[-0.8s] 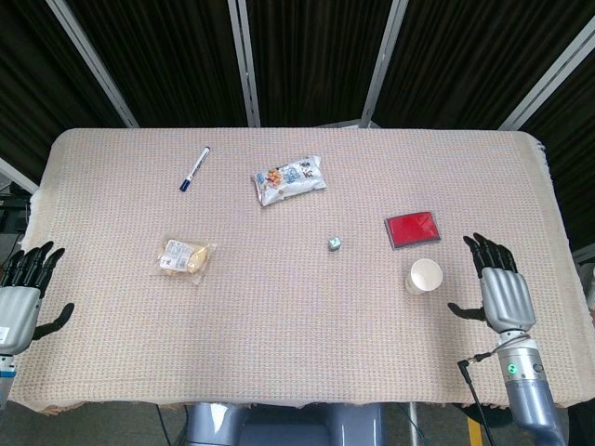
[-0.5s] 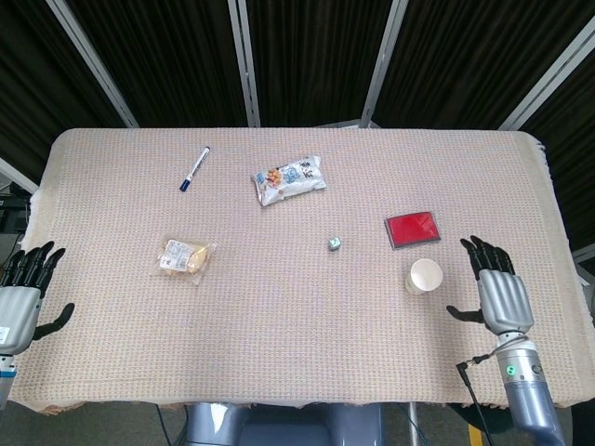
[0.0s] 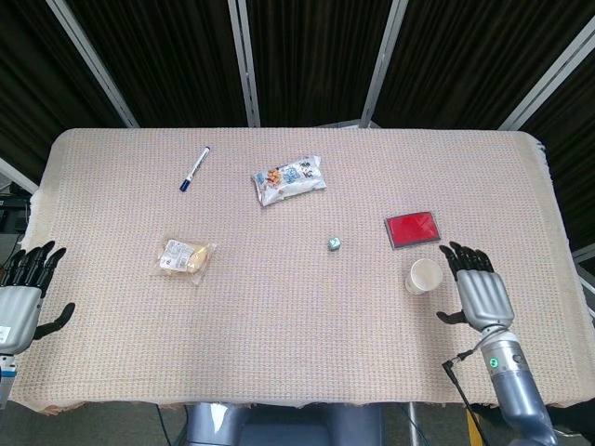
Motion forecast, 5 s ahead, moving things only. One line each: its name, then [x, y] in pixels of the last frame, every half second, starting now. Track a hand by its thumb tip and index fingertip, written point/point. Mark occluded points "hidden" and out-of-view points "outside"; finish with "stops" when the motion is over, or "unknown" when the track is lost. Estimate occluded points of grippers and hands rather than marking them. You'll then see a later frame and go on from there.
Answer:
white paper cup: [424, 277] [424, 277] [423, 277] [414, 278] [392, 284] [411, 280] [438, 277] [438, 276] [438, 275] [442, 274] [415, 271]
right hand: [437, 314]/[440, 246] [431, 306]/[434, 247] [429, 299]/[431, 254] [420, 294]/[422, 260] [398, 297]/[404, 269] [416, 293]/[424, 266] [450, 302]/[460, 252] [438, 298]/[443, 251] [435, 292]/[433, 254] [440, 289]/[437, 253] [413, 282]/[417, 255]

